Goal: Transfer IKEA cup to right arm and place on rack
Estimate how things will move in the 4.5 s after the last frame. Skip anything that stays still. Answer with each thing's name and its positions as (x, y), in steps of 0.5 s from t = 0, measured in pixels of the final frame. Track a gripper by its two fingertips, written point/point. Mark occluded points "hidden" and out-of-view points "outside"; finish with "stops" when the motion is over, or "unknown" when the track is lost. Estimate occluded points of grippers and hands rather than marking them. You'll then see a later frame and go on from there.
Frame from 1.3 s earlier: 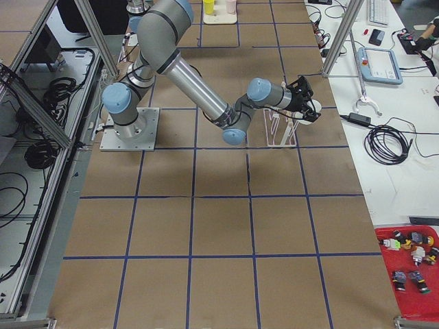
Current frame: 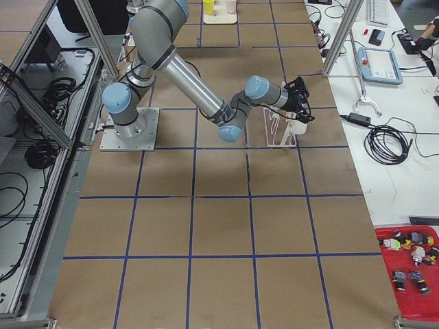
robot's right gripper: (307, 103)/(314, 120) (304, 96)/(310, 113) (286, 79)/(290, 95) (255, 54)/(256, 68) (237, 45)/(238, 59) stops

